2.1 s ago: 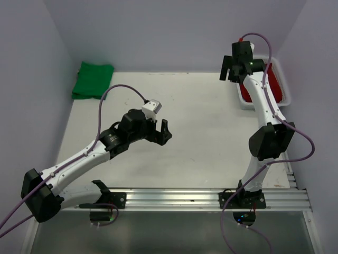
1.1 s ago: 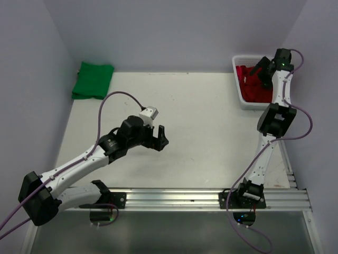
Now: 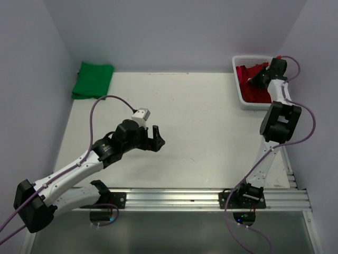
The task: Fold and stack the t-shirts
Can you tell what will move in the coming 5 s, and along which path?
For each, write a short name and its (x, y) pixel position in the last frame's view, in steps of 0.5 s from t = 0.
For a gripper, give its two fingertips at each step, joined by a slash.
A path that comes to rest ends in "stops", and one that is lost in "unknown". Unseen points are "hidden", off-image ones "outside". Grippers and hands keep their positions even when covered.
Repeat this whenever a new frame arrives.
dark red t-shirt: (258, 84) (235, 77) (201, 103) (165, 133) (149, 141) (147, 144) (147, 145) (148, 145) (149, 146) (150, 147) (150, 151)
robot's left gripper: (148, 138)/(164, 142) (148, 139)/(164, 143) (136, 132)/(153, 134) (107, 125)/(125, 120) (105, 128)/(124, 123) (111, 127)/(130, 122) (111, 126)/(130, 121) (136, 149)/(153, 149) (141, 155)/(155, 155) (158, 156)/(158, 156) (169, 197)/(169, 197)
robot's right gripper: (248, 82)/(248, 82) (241, 62)/(241, 62) (203, 76)/(203, 76) (164, 120)/(164, 120) (157, 118)/(170, 114) (157, 145)/(172, 140) (162, 147)/(162, 147) (168, 137)/(168, 137) (173, 139)/(173, 139) (175, 139)/(175, 139) (175, 141)/(175, 141)

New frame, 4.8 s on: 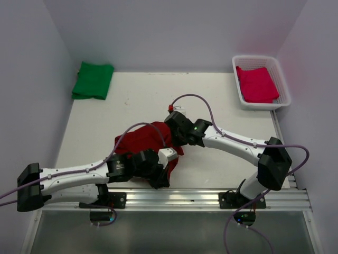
dark red t-shirt: (149, 149) (151, 156) (151, 159) (155, 160) (159, 159) stops
robot's left gripper: (169, 186)/(169, 186) (164, 179)/(173, 195) (164, 174)/(175, 188) (175, 200)/(178, 219) (141, 160)/(160, 166) (131, 156)/(150, 156) (134, 163)/(152, 162) (138, 162)/(155, 160) (136, 163)/(153, 161) (134, 164)/(151, 161) (131, 165)/(148, 161)
robot's right gripper: (175, 141)/(175, 141) (176, 139)/(176, 139) (179, 138)/(179, 138) (181, 139)/(185, 139) (186, 138)/(196, 137) (165, 145)/(169, 144) (159, 140)/(165, 138) (169, 137)/(169, 137) (179, 132)/(179, 132) (173, 130)/(174, 130) (165, 143)/(171, 141)

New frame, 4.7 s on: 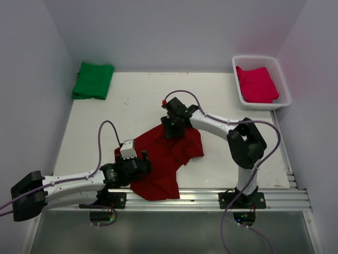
dark red t-shirt: (160, 158) (160, 158) (160, 158) (160, 158) (166, 157) (172, 157) (172, 159) (171, 160) (171, 159) (176, 157) (180, 156)
robot's left gripper: (133, 165)/(150, 162) (130, 165)/(147, 161) (138, 159)/(151, 157) (146, 162)/(146, 162) (141, 161)/(141, 161) (136, 157)/(136, 157) (138, 152)/(138, 152) (143, 145)/(143, 145) (147, 144)/(147, 144) (153, 140)/(153, 140) (153, 136)/(153, 136)
robot's right gripper: (166, 139)/(173, 137) (167, 143)/(170, 143) (170, 142)/(170, 142) (170, 142)/(171, 142) (215, 126)/(215, 126) (235, 123)/(249, 127) (190, 141)/(197, 141) (175, 162)/(180, 161) (174, 165)/(174, 165) (186, 176)/(186, 176) (208, 191)/(217, 188)

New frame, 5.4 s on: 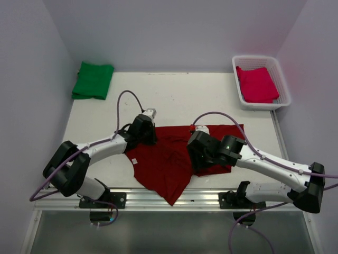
robot's left gripper: (157, 140)/(157, 140) (158, 167)/(160, 168) (159, 167)/(163, 169) (161, 166)/(161, 167) (157, 150)/(157, 150) (151, 154)/(151, 154) (148, 152)/(148, 152) (137, 133)/(137, 133) (120, 127)/(120, 127) stops
robot's right gripper: (193, 166)/(204, 163) (198, 147)/(210, 145) (200, 145)/(211, 143) (201, 145)/(211, 143) (207, 141)/(217, 140) (224, 138)/(235, 139) (227, 137)/(227, 137) (216, 120)/(218, 121) (217, 124)/(224, 126) (220, 135)/(222, 135) (217, 131)/(219, 131)

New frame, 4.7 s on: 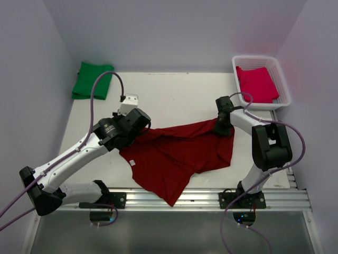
dark red t-shirt: (177, 155) (177, 155) (177, 150) (182, 131) (176, 111) (162, 89) (161, 103) (167, 115) (156, 66) (162, 145) (168, 149)
robot's left gripper: (121, 126)/(121, 126) (123, 127)/(123, 127) (123, 116)/(123, 116) (127, 74)/(127, 74) (141, 19)/(141, 19) (80, 28)/(80, 28) outside (96, 22)/(96, 22) (40, 45)/(40, 45) (3, 90)/(3, 90) (107, 100)/(107, 100)
robot's right gripper: (217, 134)/(221, 135) (218, 130)/(218, 130) (226, 106)/(226, 106) (258, 70)/(258, 70) (246, 49)/(246, 49) (244, 45)/(244, 45) outside (234, 36)/(234, 36) (277, 52)/(277, 52) (328, 72)/(328, 72) (234, 101)/(234, 101)

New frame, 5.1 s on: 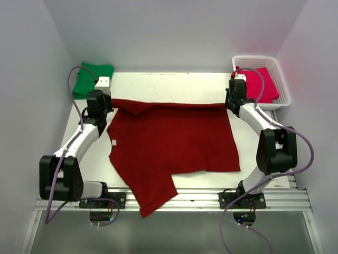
dark red t-shirt: (169, 146) (166, 124) (166, 118) (166, 121) (166, 126) stops
robot's left gripper: (107, 100)/(107, 100) (105, 87)/(105, 87) (104, 71)/(104, 71) (107, 86)/(107, 86) (105, 90)/(105, 90) (109, 98)/(109, 98) (111, 103)/(111, 103) (86, 98)/(104, 90) (138, 102)/(138, 102) (148, 113)/(148, 113) (141, 117)/(141, 117)
robot's right gripper: (231, 104)/(231, 104) (224, 79)/(224, 79) (224, 66)/(224, 66) (222, 74)/(222, 74) (220, 95)/(220, 95) (222, 95)/(222, 95) (218, 96)/(227, 96) (216, 84)/(234, 86) (195, 101)/(195, 101) (195, 111)/(195, 111) (195, 112)/(195, 112)

